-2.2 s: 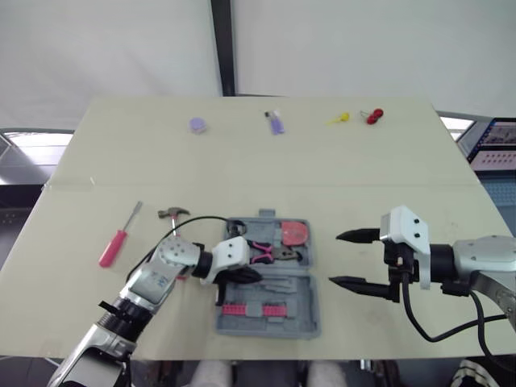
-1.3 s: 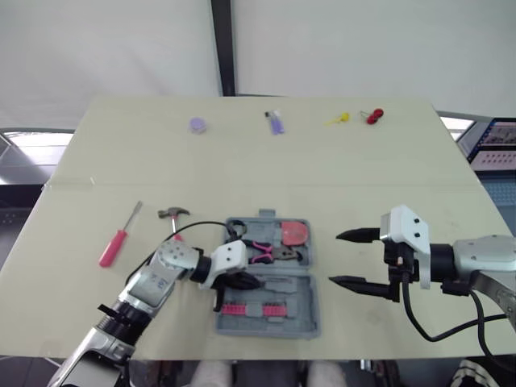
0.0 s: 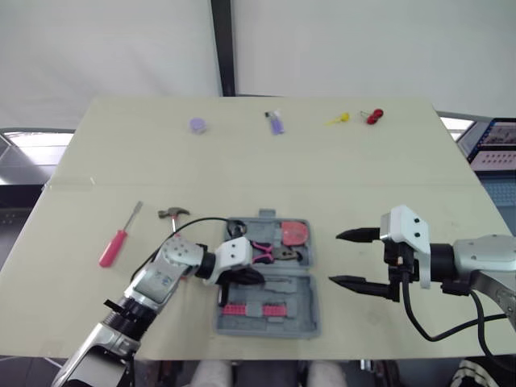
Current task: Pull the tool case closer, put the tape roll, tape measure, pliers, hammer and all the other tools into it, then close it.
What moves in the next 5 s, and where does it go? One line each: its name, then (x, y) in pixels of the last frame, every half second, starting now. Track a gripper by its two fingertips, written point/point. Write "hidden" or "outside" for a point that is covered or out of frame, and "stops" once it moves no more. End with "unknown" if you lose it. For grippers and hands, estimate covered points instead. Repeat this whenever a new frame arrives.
pink-handled claw hammer: (177, 241) (177, 242) (176, 243) (172, 244) (168, 246) (167, 246) (169, 245) stops
pink-handled screwdriver: (119, 237) (119, 237) (118, 238) (113, 242) (109, 244) (107, 246) (110, 244) stops
left gripper: (264, 278)/(264, 281) (264, 280)/(264, 283) (242, 275)/(246, 279) (132, 245)/(157, 249) (46, 233)/(83, 236) (26, 243)/(64, 244) (85, 235)/(120, 240) (134, 222)/(168, 222) (149, 217)/(182, 216) (152, 223)/(184, 221) (154, 228)/(185, 225)
right gripper: (335, 237)/(328, 278) (335, 236)/(328, 277) (347, 234)/(337, 272) (403, 228)/(381, 249) (443, 224)/(412, 233) (433, 218)/(403, 229) (340, 198)/(324, 226) (291, 203)/(282, 242) (280, 194)/(274, 236) (282, 187)/(276, 229) (284, 184)/(277, 224)

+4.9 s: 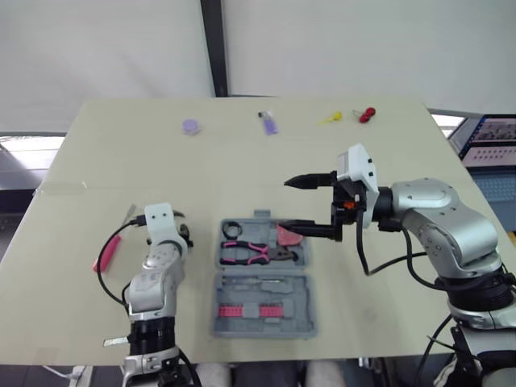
pink-handled claw hammer: (173, 244) (173, 244) (173, 244) (173, 244) (172, 243) (171, 238) (183, 220) (216, 232) (242, 266) (249, 279) (263, 284)
left gripper: (154, 229)/(185, 226) (154, 224)/(185, 222) (153, 223)/(184, 220) (161, 221)/(178, 220) (167, 220)/(173, 219) (167, 214)/(173, 214) (195, 198)/(201, 201) (249, 222)/(251, 229) (275, 265)/(273, 273) (283, 281)/(281, 289) (294, 286)/(293, 293)
right gripper: (284, 184)/(277, 224) (284, 184)/(277, 224) (285, 183)/(278, 223) (285, 183)/(278, 223) (285, 182)/(278, 223) (286, 182)/(278, 222) (298, 189)/(290, 229) (329, 216)/(326, 258) (349, 239)/(354, 286) (346, 253)/(349, 301) (345, 258)/(346, 305)

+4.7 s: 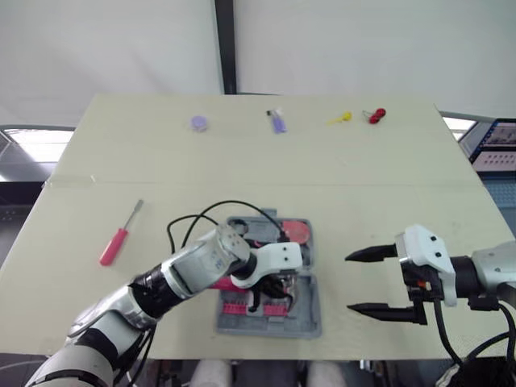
pink-handled claw hammer: (252, 285) (270, 284) (272, 288) (273, 289) (273, 291) (273, 291) (273, 293) stops
left gripper: (286, 287)/(285, 295) (300, 285)/(298, 292) (304, 288)/(302, 295) (303, 290)/(302, 297) (303, 291)/(301, 298) (303, 292)/(301, 299) (305, 291)/(303, 302) (308, 278)/(307, 296) (303, 252)/(306, 268) (260, 285)/(259, 304) (268, 287)/(266, 310)
right gripper: (344, 259)/(347, 306) (345, 257)/(346, 304) (347, 257)/(347, 303) (347, 257)/(347, 302) (347, 257)/(347, 302) (347, 256)/(347, 301) (349, 255)/(348, 301) (349, 254)/(348, 299) (348, 253)/(347, 298) stops

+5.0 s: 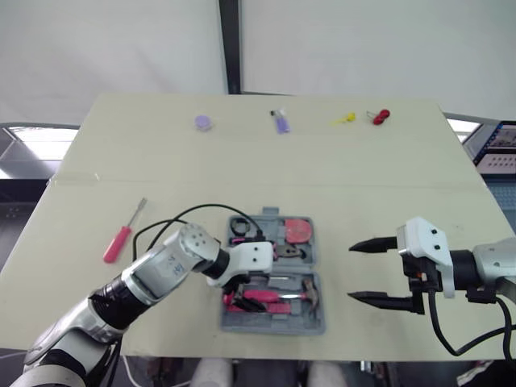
left gripper: (268, 287)/(266, 310) (268, 287)/(266, 308) (268, 287)/(267, 307) (268, 285)/(267, 303) (267, 280)/(266, 295) (266, 285)/(264, 298) (269, 281)/(268, 293) (268, 282)/(265, 306) (271, 276)/(270, 293) (281, 270)/(281, 274) (275, 280)/(274, 284)

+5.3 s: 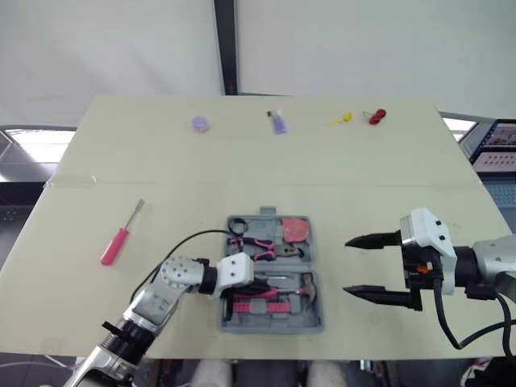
pink-handled screwdriver: (121, 235) (119, 237) (117, 240) (115, 243) (113, 243) (109, 247) (109, 247) (110, 246) (113, 244) (117, 245) (116, 246)
left gripper: (271, 285)/(270, 289) (245, 259)/(250, 269) (219, 232)/(231, 249) (193, 205)/(211, 229) (50, 233)/(85, 242) (35, 248)/(74, 252) (72, 252)/(108, 256) (99, 252)/(132, 257) (103, 249)/(135, 254) (112, 246)/(128, 249) (112, 246)/(125, 248)
right gripper: (344, 244)/(343, 288) (356, 238)/(351, 277) (368, 232)/(359, 265) (381, 227)/(367, 254) (416, 233)/(396, 251) (409, 231)/(392, 251) (358, 215)/(347, 245) (316, 208)/(314, 247) (308, 212)/(309, 254) (305, 212)/(305, 255) (301, 208)/(303, 252)

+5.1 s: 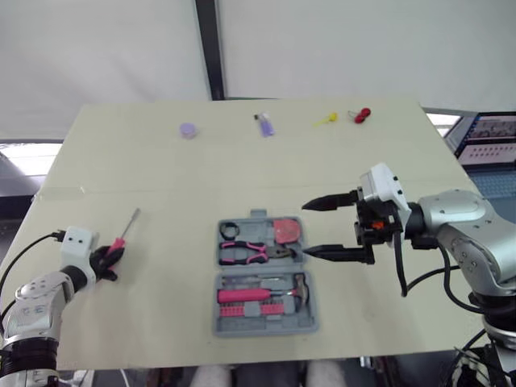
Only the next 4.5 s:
pink-handled screwdriver: (116, 246) (145, 228) (238, 257) (258, 296) (267, 313) (272, 317) stops
left gripper: (112, 246)/(125, 248) (137, 226)/(148, 234) (222, 251)/(227, 267) (244, 287)/(247, 304) (256, 303)/(258, 321) (259, 307)/(262, 325) (258, 308)/(261, 327) (260, 310)/(263, 328) (260, 310)/(264, 328) (262, 304)/(268, 346)
right gripper: (301, 207)/(302, 251) (323, 204)/(321, 246) (330, 230)/(330, 270) (337, 250)/(337, 292) stops

